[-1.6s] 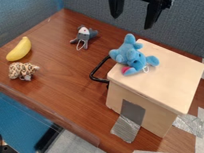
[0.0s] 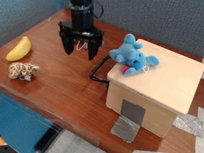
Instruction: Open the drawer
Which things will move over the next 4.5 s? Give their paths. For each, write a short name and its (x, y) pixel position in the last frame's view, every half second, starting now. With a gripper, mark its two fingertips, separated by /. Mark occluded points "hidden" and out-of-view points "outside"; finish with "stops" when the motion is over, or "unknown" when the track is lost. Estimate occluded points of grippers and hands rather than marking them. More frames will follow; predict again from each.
wooden drawer with red front and black handle: (143, 85) (143, 85) (143, 85) (143, 85) (137, 82) (125, 77) (114, 72) (107, 69) (102, 67) (102, 67)
black robot gripper: (69, 54)/(91, 60) (74, 64)/(96, 69) (77, 70)/(98, 75) (80, 74)/(97, 78) (82, 74)/(91, 76) (74, 70)/(79, 71) (65, 66)/(70, 67) (56, 62)/(64, 63) (48, 54)/(67, 56) (48, 39)/(69, 42)

